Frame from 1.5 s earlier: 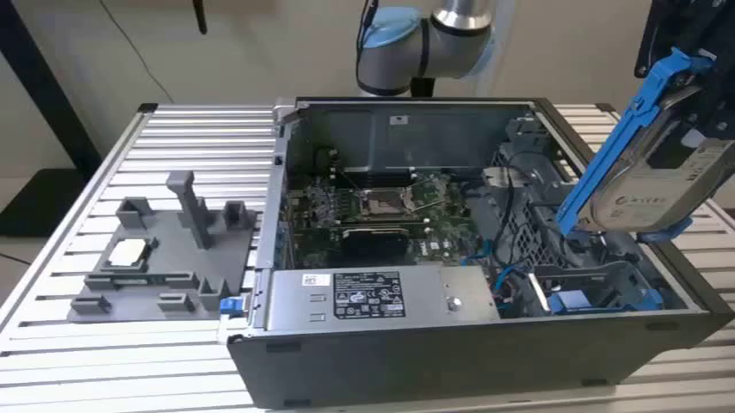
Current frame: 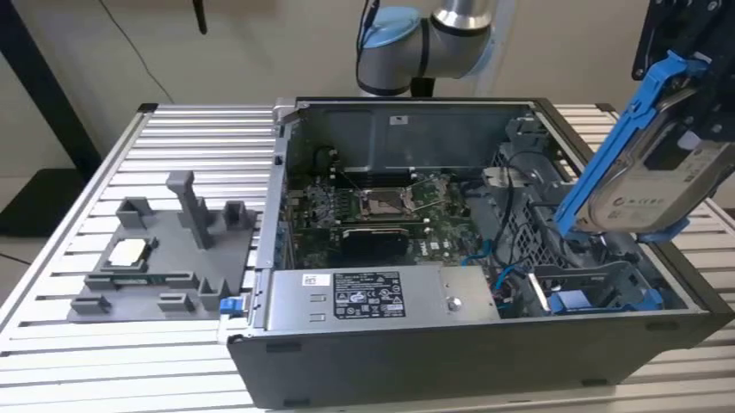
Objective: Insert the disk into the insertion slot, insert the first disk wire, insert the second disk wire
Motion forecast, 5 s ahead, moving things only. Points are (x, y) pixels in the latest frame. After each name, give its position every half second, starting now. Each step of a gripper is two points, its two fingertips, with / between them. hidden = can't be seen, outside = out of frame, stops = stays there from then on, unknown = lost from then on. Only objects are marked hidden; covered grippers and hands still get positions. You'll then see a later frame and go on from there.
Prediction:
hard disk in blue caddy: (663, 161) (657, 165) (652, 170) (647, 176) (644, 184) (640, 192) (637, 200) (634, 207) (633, 210) stops
gripper: (638, 147)/(657, 165) (632, 147)/(650, 165) (626, 156)/(643, 174) (625, 165)/(642, 183) (625, 174)/(642, 193) (622, 181)/(640, 200) (618, 189)/(636, 208) (615, 196)/(633, 214) (616, 199)/(634, 218) stops

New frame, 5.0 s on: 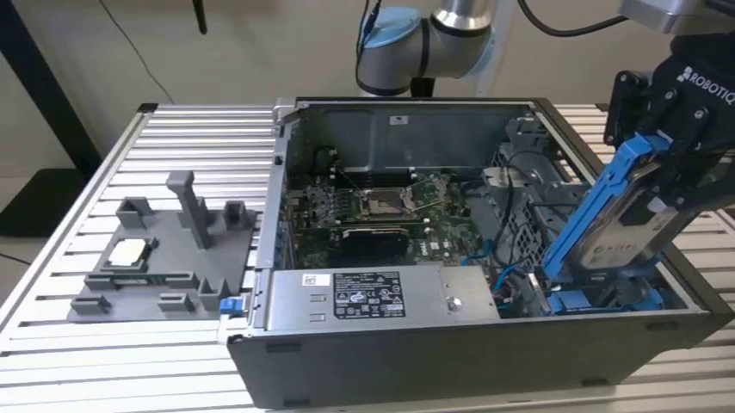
hard disk in blue caddy: (630, 215) (627, 219) (623, 224) (619, 229) (615, 233) (613, 231) (614, 231) (616, 232) (619, 233) (624, 226) (625, 224)
gripper: (614, 202)/(632, 220) (612, 207)/(629, 226) (610, 214)/(627, 232) (607, 219)/(623, 238) (604, 220)/(619, 239) (601, 217)/(616, 236) (602, 222)/(616, 241) (604, 227)/(619, 246) (610, 222)/(625, 241) (620, 208)/(635, 227) (625, 211)/(641, 230)

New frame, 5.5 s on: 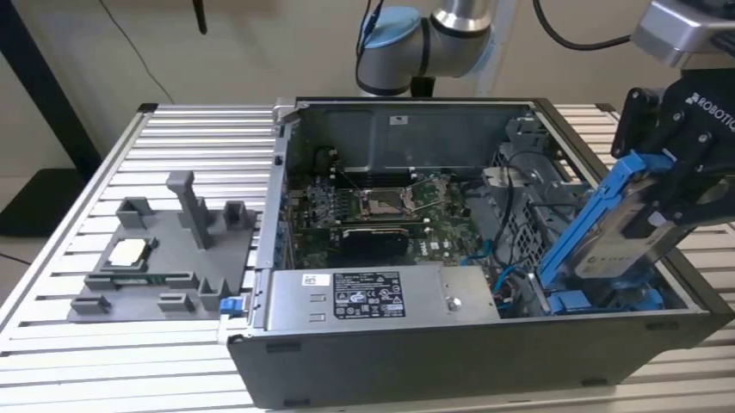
hard disk in blue caddy: (622, 227) (622, 230) (621, 232) (618, 234) (616, 237) (612, 240) (602, 254) (584, 282) (568, 307) stops
gripper: (619, 213)/(635, 232) (626, 213)/(642, 232) (621, 215)/(637, 235) (620, 219)/(635, 238) (617, 220)/(632, 239) (610, 227)/(624, 246) (608, 228)/(623, 248) (611, 217)/(630, 243) (613, 212)/(633, 239) (603, 208)/(622, 234) (601, 208)/(620, 234)

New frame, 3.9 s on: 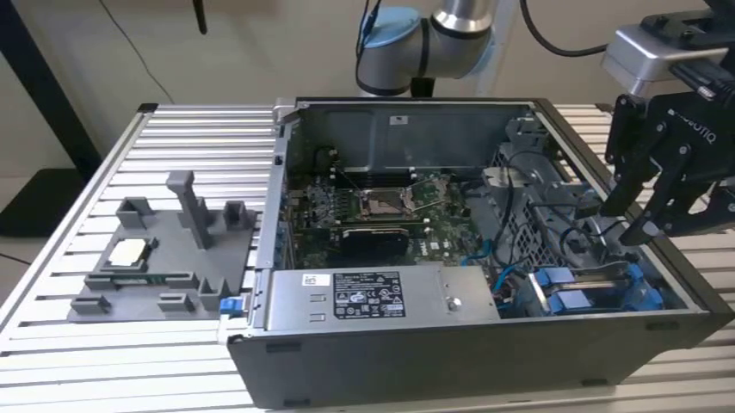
gripper: (613, 213)/(633, 239) (604, 209)/(624, 235) (601, 208)/(620, 234) (601, 208)/(620, 234) (601, 208)/(620, 234) (599, 206)/(618, 232) (596, 203)/(614, 228) (595, 203)/(613, 228) (591, 201)/(609, 225) (587, 197)/(604, 220) (584, 198)/(600, 222)

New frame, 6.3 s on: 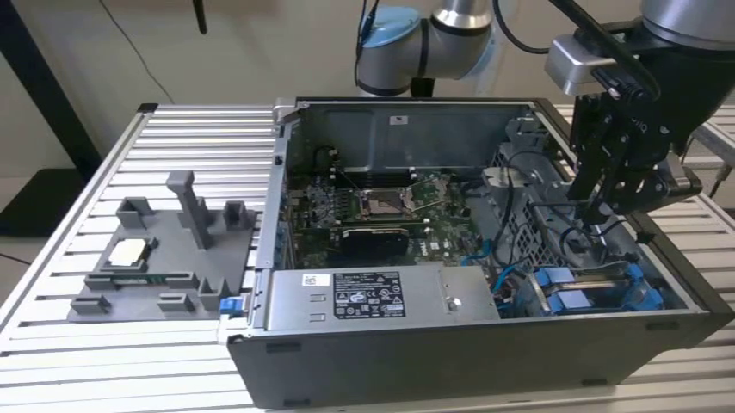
black disk cable with connector: (558, 208) (559, 208) (559, 208) (559, 208) (559, 208) (559, 209) (558, 210) (560, 210) (564, 211) (570, 211) (574, 211)
gripper: (578, 197)/(594, 220) (581, 202)/(590, 216) (583, 205)/(587, 212) (582, 205)/(587, 212) (582, 206)/(587, 213) (581, 207)/(586, 214) (581, 209)/(585, 216) (582, 210)/(586, 217) (591, 215)/(596, 222) (600, 218)/(606, 225) (606, 219)/(611, 226)

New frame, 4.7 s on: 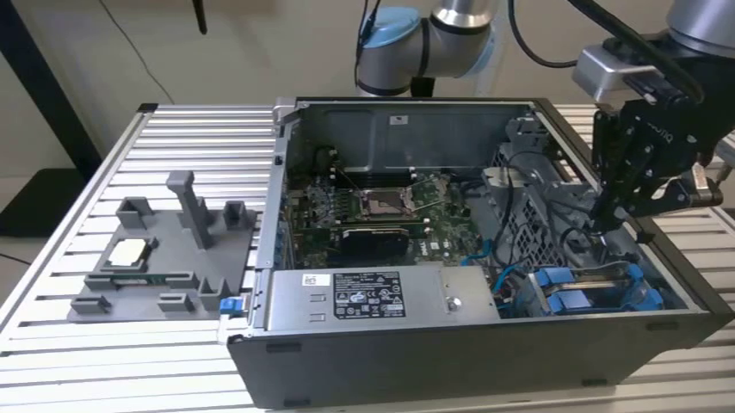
gripper: (603, 219)/(608, 225) (607, 219)/(613, 226) (610, 220)/(615, 226) (610, 220)/(615, 227) (613, 222)/(618, 228) (615, 222)/(620, 229) (615, 222)/(620, 229) (615, 222)/(620, 229) (614, 224)/(620, 231) (614, 234)/(619, 241) (616, 242)/(622, 250)

